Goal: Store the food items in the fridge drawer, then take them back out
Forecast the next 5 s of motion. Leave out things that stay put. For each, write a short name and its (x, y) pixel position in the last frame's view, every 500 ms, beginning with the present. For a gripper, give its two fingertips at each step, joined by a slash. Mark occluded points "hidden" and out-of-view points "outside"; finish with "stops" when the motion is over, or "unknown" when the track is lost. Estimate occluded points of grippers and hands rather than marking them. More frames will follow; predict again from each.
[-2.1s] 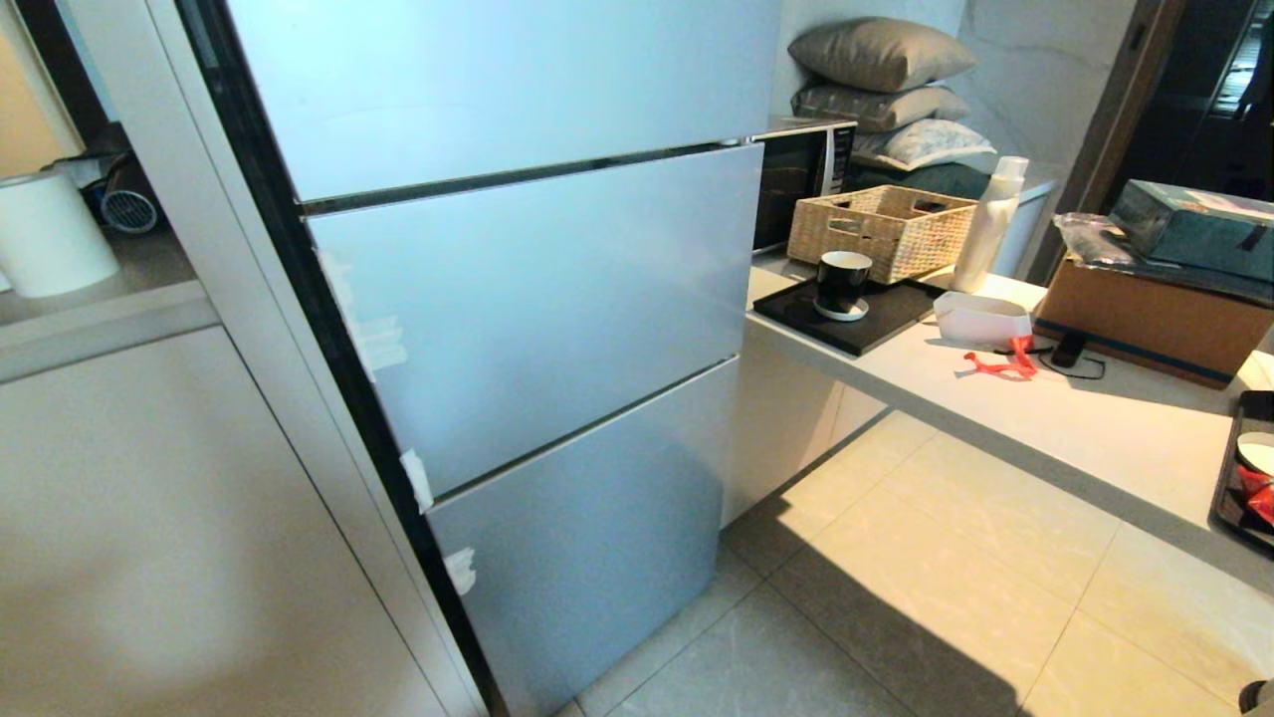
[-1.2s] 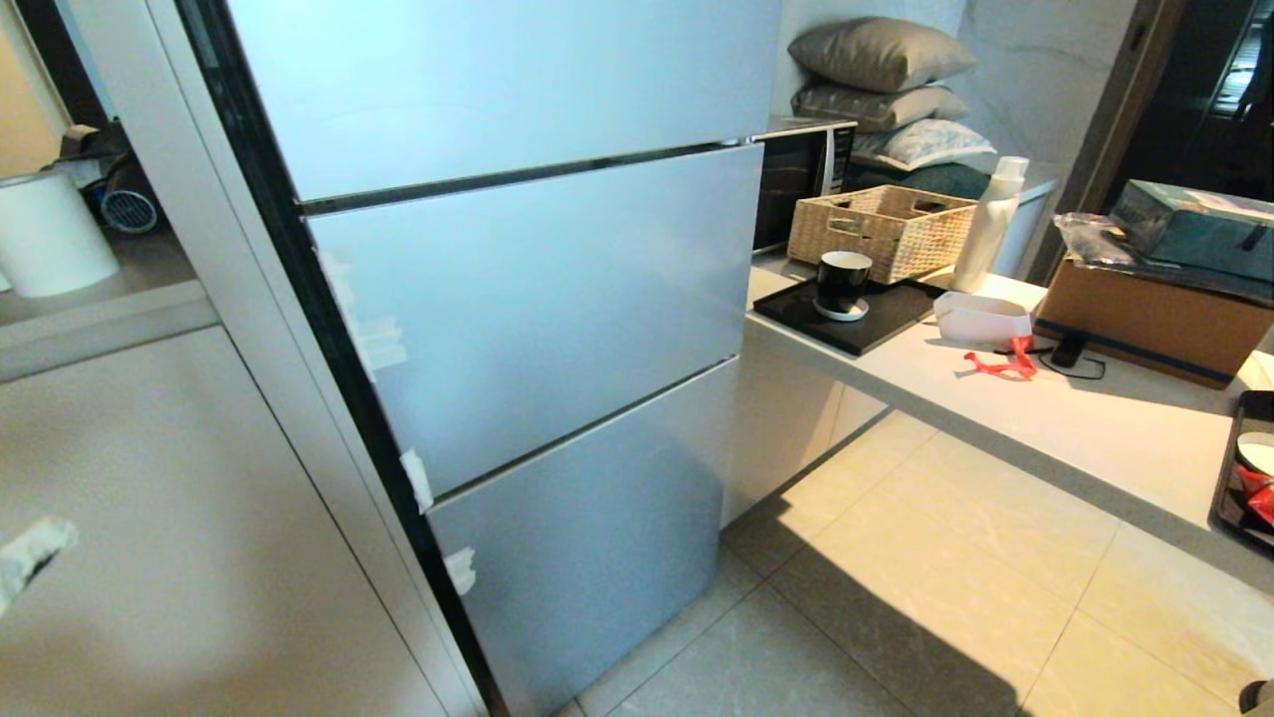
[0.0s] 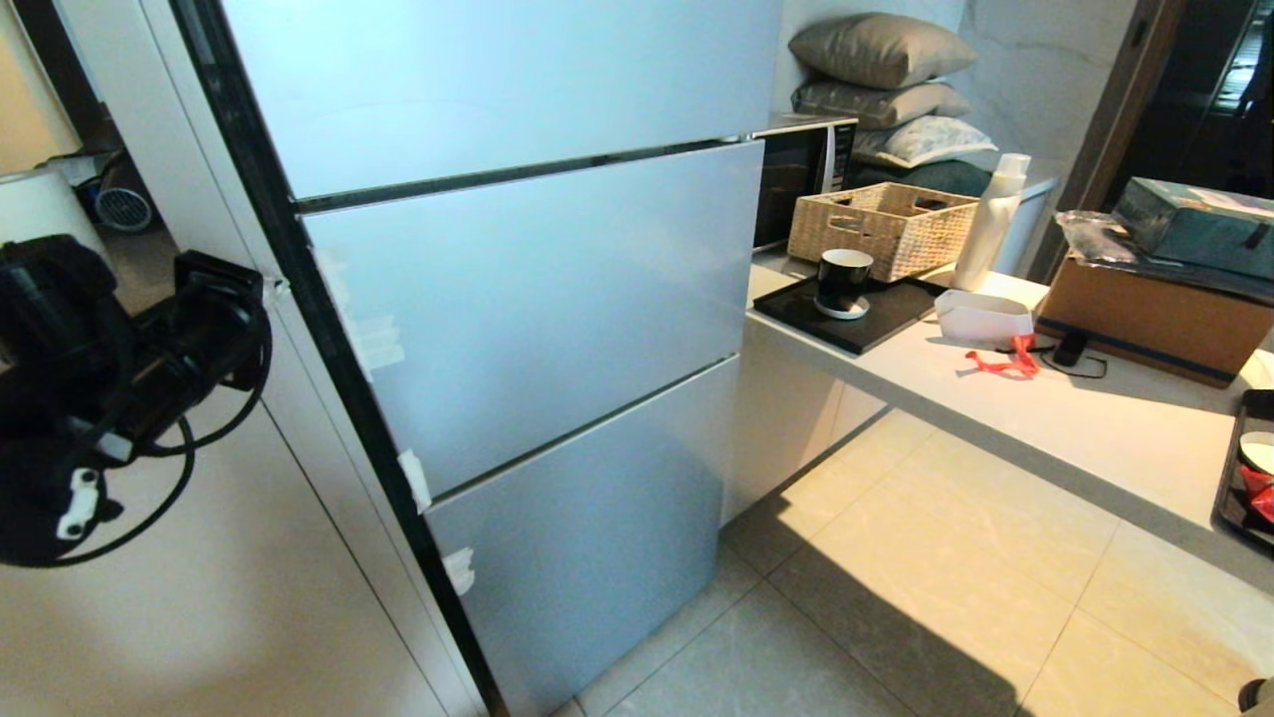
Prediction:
silver fridge door: (549, 313) (549, 313) (549, 313) (554, 315) (567, 325) (604, 347) (667, 378) (869, 378) (962, 347) (972, 324) (974, 322)
robot's left gripper: (270, 280)/(270, 277) (297, 268)/(298, 265) (329, 274)/(329, 271) (362, 287)/(362, 284) (379, 298)/(379, 295) (428, 340)/(429, 337) (336, 354)/(337, 351) (62, 433)/(65, 432) outside outside outside

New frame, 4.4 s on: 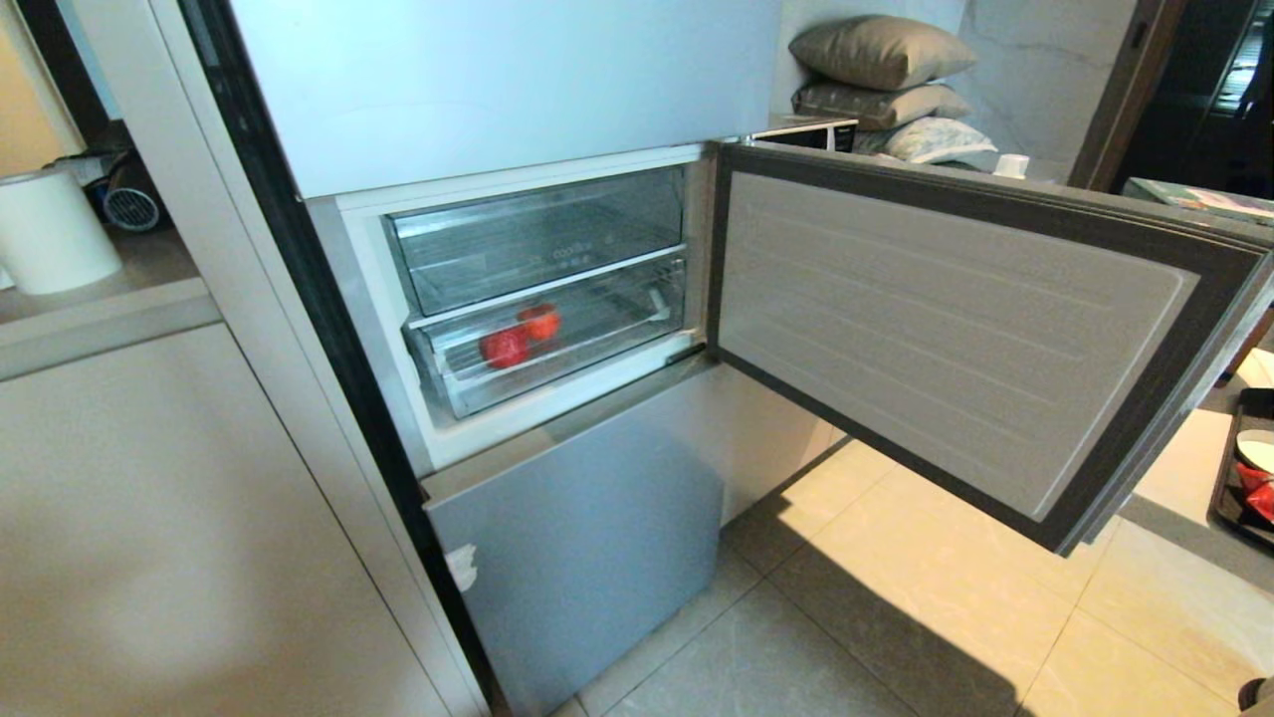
silver fridge door: (971, 325) (973, 323) (975, 321) (1043, 336) (1154, 363) (1220, 411) (1251, 436) stops
clear plastic drawer: (553, 333) (553, 333) (553, 333) (628, 330) (752, 325) (937, 349) (1027, 362) stops
red apple: (504, 347) (504, 347) (504, 347) (574, 341) (691, 333) (844, 349) (920, 358) stops
orange-red tomato: (538, 323) (538, 323) (538, 323) (608, 320) (725, 317) (885, 336) (963, 346) (965, 347) (965, 347) (965, 347) hidden
robot's right gripper: outside outside outside outside outside outside outside outside (1044, 457)/(1111, 461) (907, 379)/(976, 381) (855, 369)/(926, 370)

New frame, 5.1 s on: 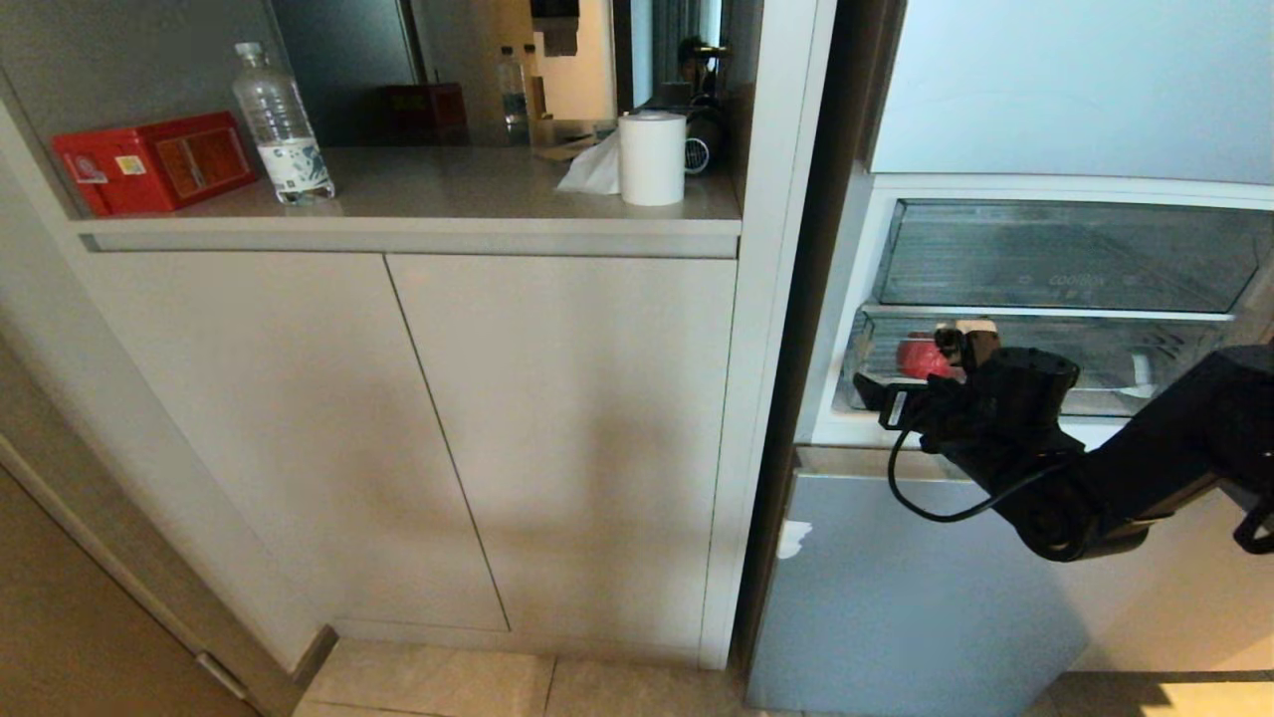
clear plastic drawer: (1029, 363) (1029, 363) (1029, 363) (1029, 363) (1032, 364) (1036, 368) (1041, 372) (1060, 392) (1067, 400) stops
red apple: (922, 358) (922, 358) (922, 358) (922, 358) (926, 363) (933, 372) (941, 381) (966, 411) (973, 422) (975, 423) (981, 430)
orange-red tomato: hidden hidden hidden hidden hidden hidden hidden (1013, 391) (1021, 400) (1023, 401) (1032, 408)
robot's right gripper: (850, 371)/(922, 371) (846, 361)/(919, 362) (843, 348)/(916, 350) (838, 343)/(910, 346) (849, 341)/(873, 341) (853, 341)/(857, 342) (870, 372)/(873, 372) (888, 434)/(925, 434) (980, 439)/(1065, 442) (981, 349)/(1078, 354) (938, 388)/(1027, 389)

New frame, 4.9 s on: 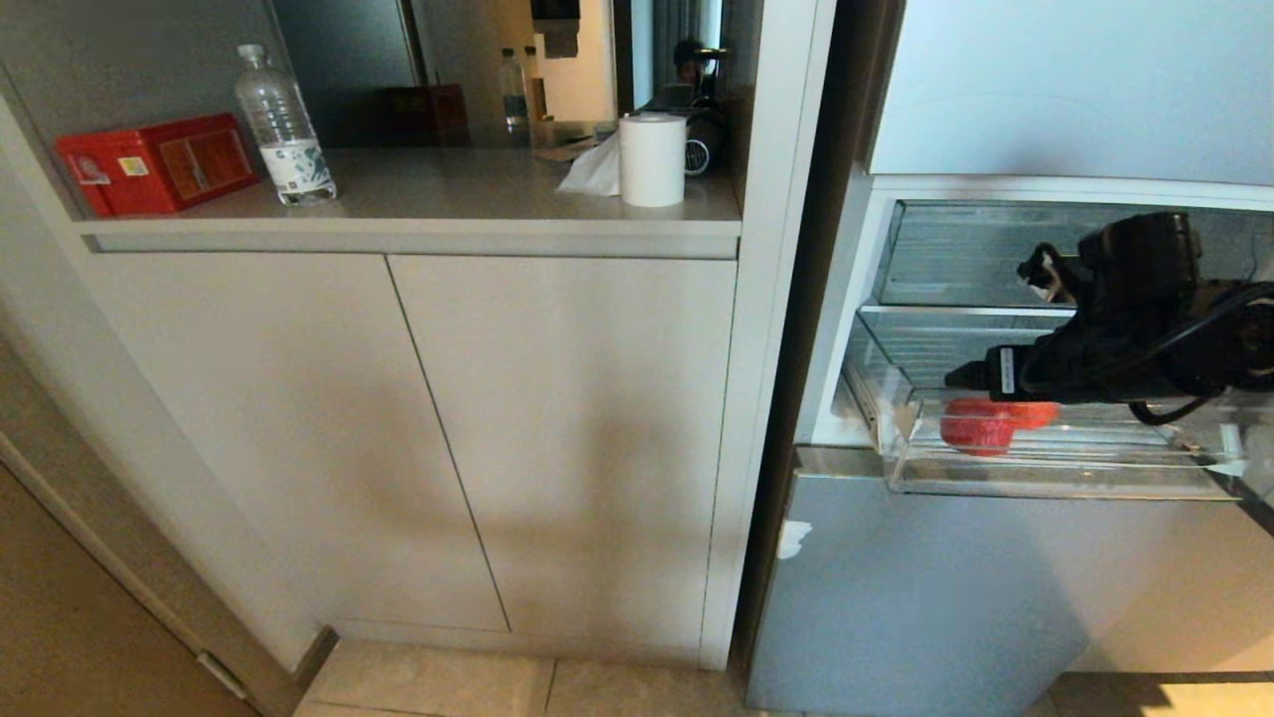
clear plastic drawer: (1069, 404) (1086, 432) (1097, 448) stops
red apple: (977, 424) (1005, 465) (1021, 490) stops
orange-red tomato: (1027, 402) (1064, 448) (1087, 476) stops
robot's right gripper: (940, 379)/(1029, 380) (951, 435)/(1041, 439) (964, 403)/(1057, 412) (968, 372)/(1063, 380) (966, 388)/(1062, 396) (987, 410)/(1063, 417) (1018, 425)/(1021, 425) (1005, 419)/(1051, 423) (979, 445)/(1055, 452) (964, 469)/(1050, 477) (977, 475)/(1037, 480)

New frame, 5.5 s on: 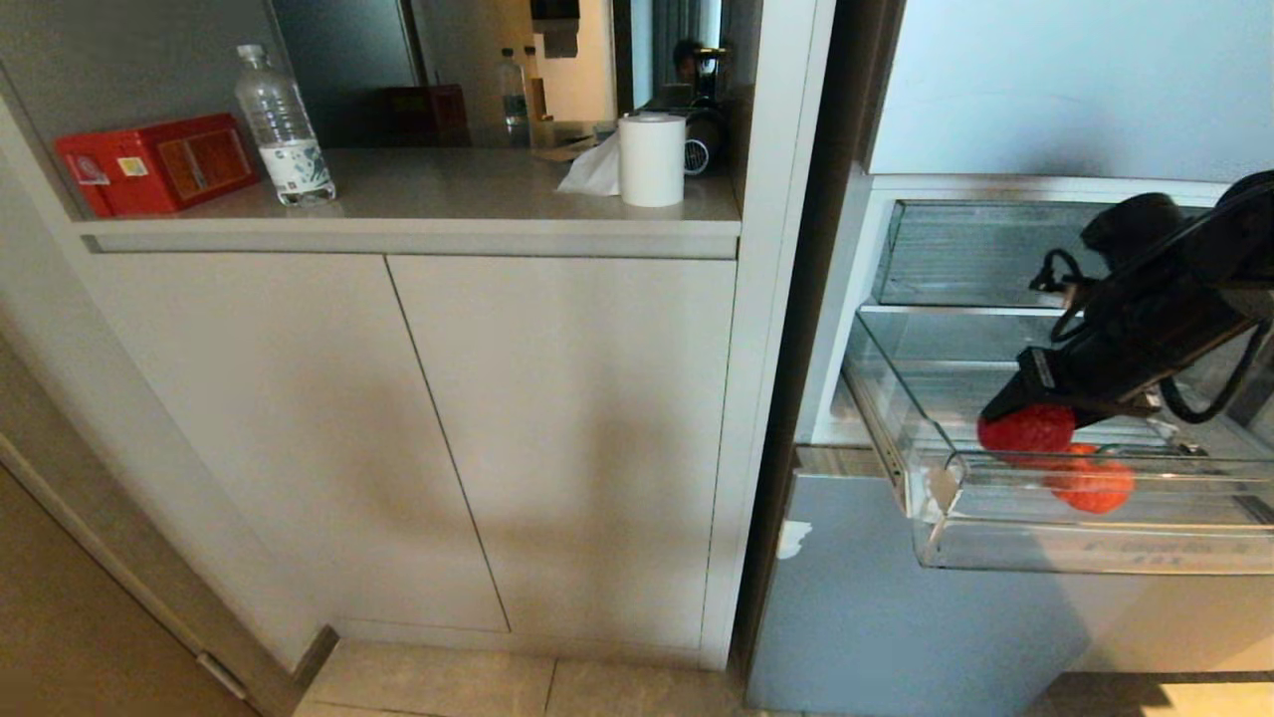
silver fridge door: (1252, 436) (1252, 436) (1252, 436) (1252, 436) (1250, 433) (1222, 404) (1159, 364) (1124, 357) (1090, 349) (1063, 343) (1063, 343)
clear plastic drawer: (1099, 452) (1099, 452) (1099, 452) (1099, 452) (1093, 451) (1021, 435) (818, 396) (778, 395) (737, 393) (705, 392) (705, 392)
red apple: (1025, 428) (1149, 411) (1270, 442) hidden hidden hidden hidden hidden hidden hidden hidden
orange-red tomato: (1091, 480) (1089, 479) (1087, 478) (1087, 478) (1083, 477) (1019, 460) (828, 408) (790, 405) (753, 401) (723, 398) (723, 398)
robot's right gripper: (976, 408)/(1033, 418) (1090, 331)/(1161, 345) outside outside outside outside outside outside outside outside outside

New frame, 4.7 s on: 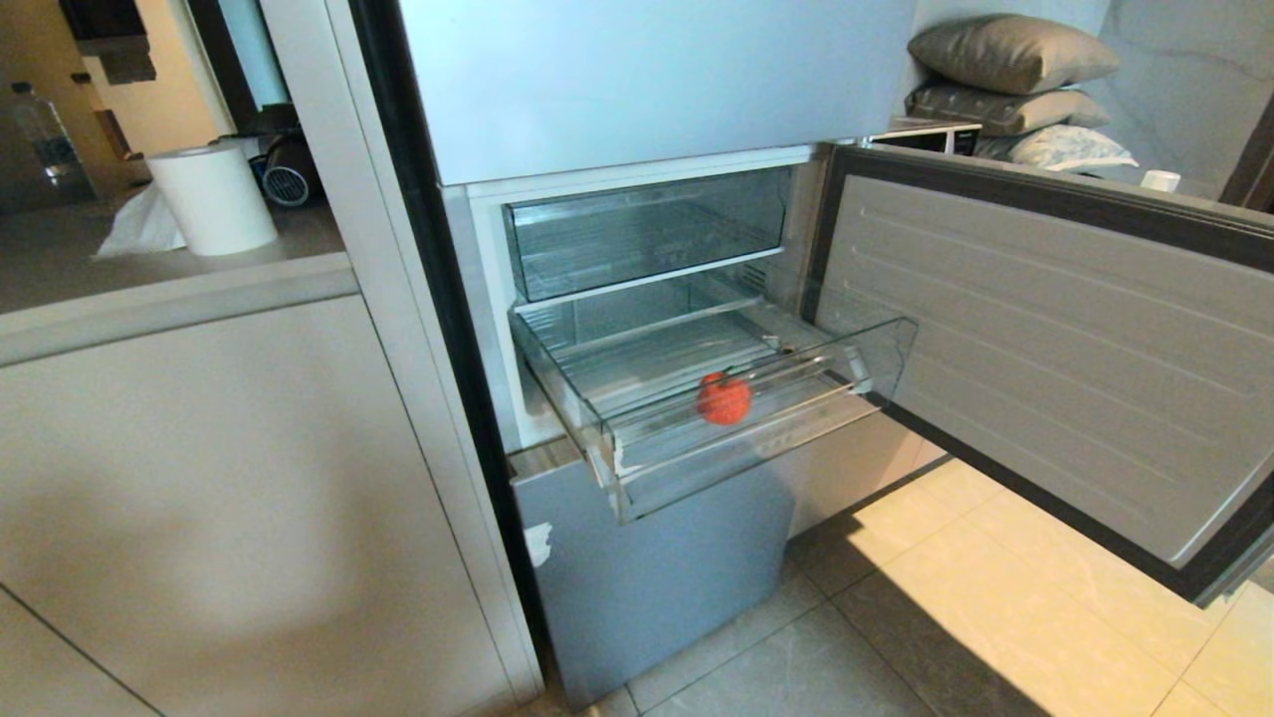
robot's right gripper: outside outside/(1146, 281) outside outside outside outside outside outside outside outside outside

